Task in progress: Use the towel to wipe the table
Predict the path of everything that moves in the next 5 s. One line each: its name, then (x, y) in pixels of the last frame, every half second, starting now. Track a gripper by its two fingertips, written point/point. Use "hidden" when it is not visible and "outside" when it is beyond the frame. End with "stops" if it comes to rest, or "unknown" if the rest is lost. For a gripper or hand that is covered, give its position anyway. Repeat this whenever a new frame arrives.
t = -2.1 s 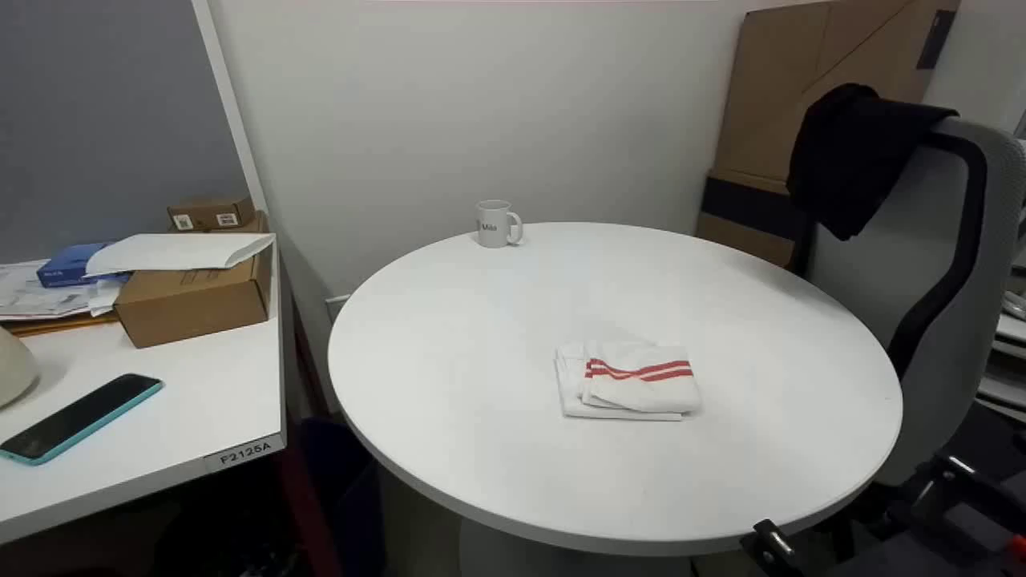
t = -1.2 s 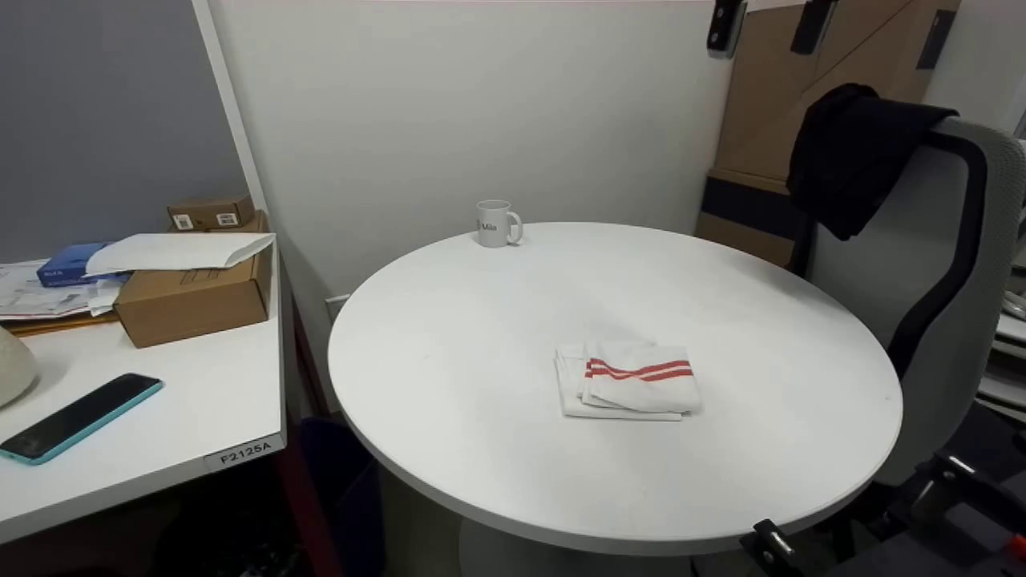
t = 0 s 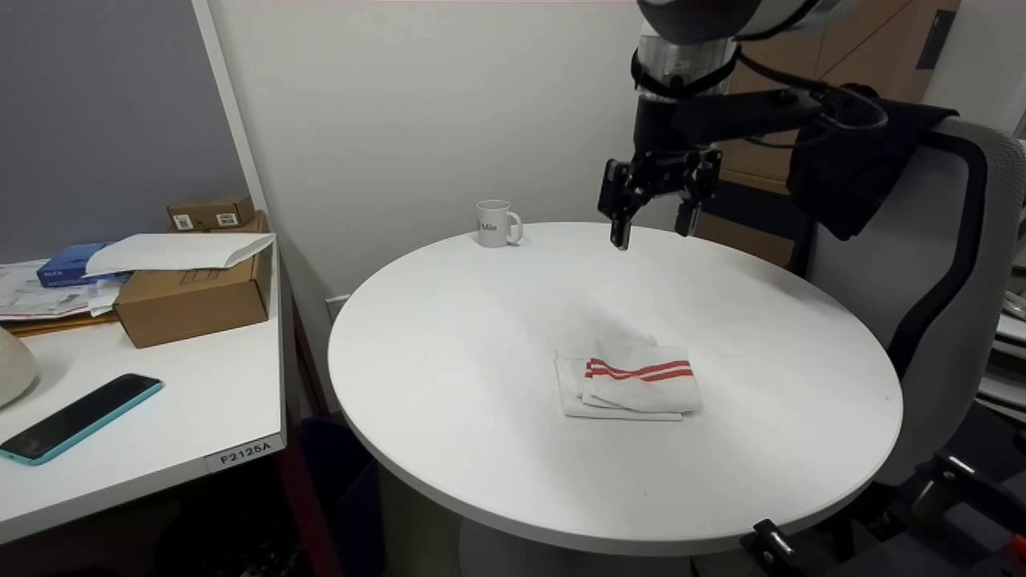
white towel with red stripes: (627, 381) (627, 381) (627, 381) (627, 381) (628, 381) (626, 377) (612, 363) (606, 347) (636, 324) (707, 336) (691, 358)
gripper: (678, 233)/(621, 247) (647, 275)/(594, 293) (642, 317)/(592, 341) (658, 348)/(611, 376) (647, 365)/(615, 385) (630, 377)/(626, 380) (625, 374)/(622, 375) (598, 348)/(596, 349) (641, 320)/(639, 321) (735, 324)/(733, 325) (699, 364)/(697, 365)

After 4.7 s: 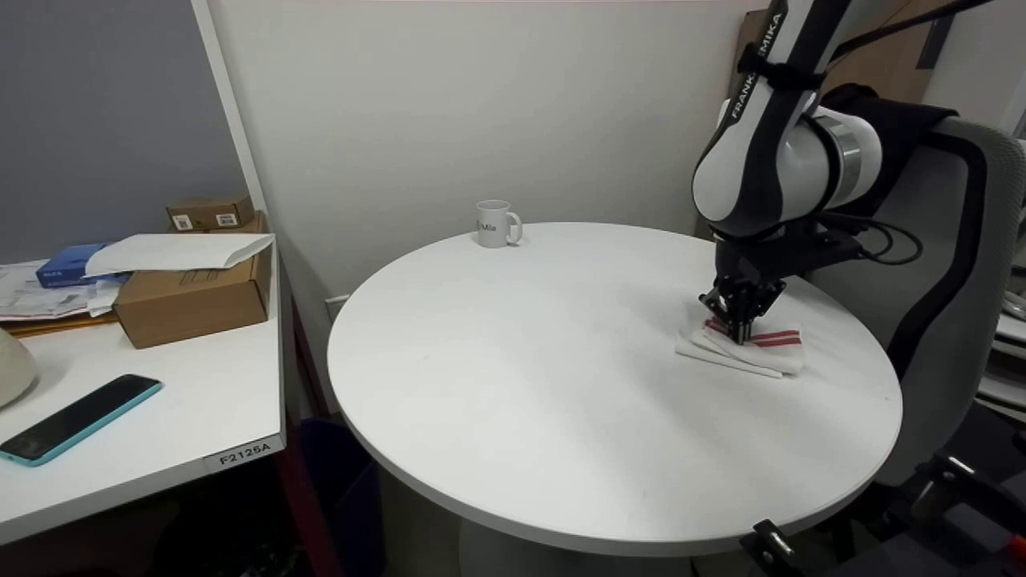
white towel with red stripes: (741, 341) (649, 368) (583, 341) (532, 353) (545, 398) (618, 393) (630, 342) (568, 332) (479, 357) (456, 370) (489, 342)
gripper: (738, 341)/(736, 342) (650, 368)/(648, 369) (585, 339)/(583, 339) (531, 351)/(529, 352) (543, 399)/(542, 401) (627, 391)/(626, 392) (633, 342)/(631, 343) (574, 326)/(573, 327) (472, 356)/(471, 357) (451, 369)/(450, 370) (480, 343)/(479, 344)

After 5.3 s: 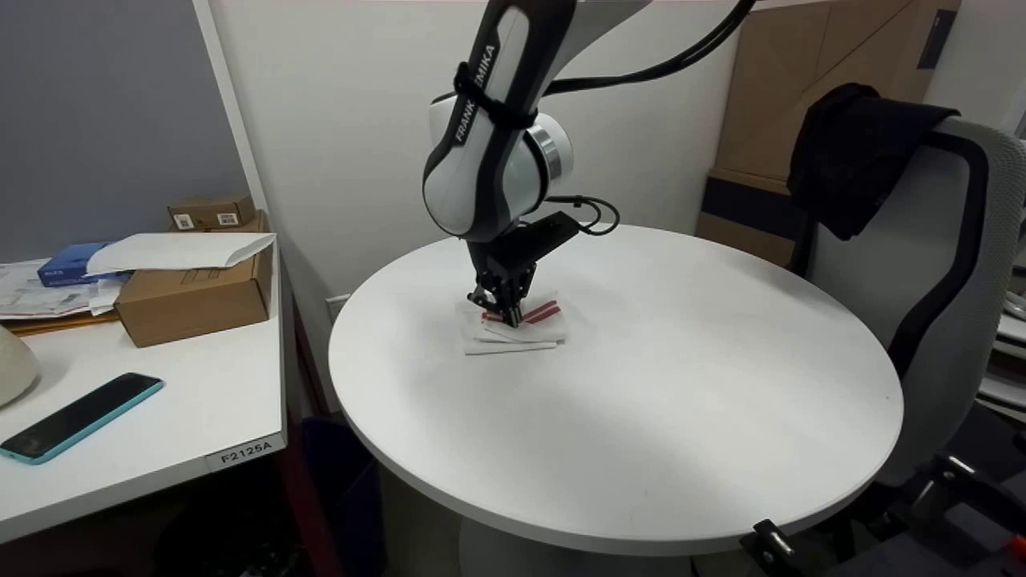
white towel with red stripes: (511, 324) (607, 321) (702, 317) (782, 337) (769, 365) (672, 392) (598, 420) (654, 416) (774, 390) (800, 391) (800, 389)
gripper: (512, 325)/(511, 326) (607, 312)/(606, 313) (698, 320)/(697, 321) (784, 337)/(782, 337) (768, 366)/(766, 367) (668, 389)/(667, 390) (590, 419)/(589, 421) (653, 413)/(652, 415) (773, 387)/(772, 388) (795, 376)/(777, 384) (774, 295)/(728, 312)

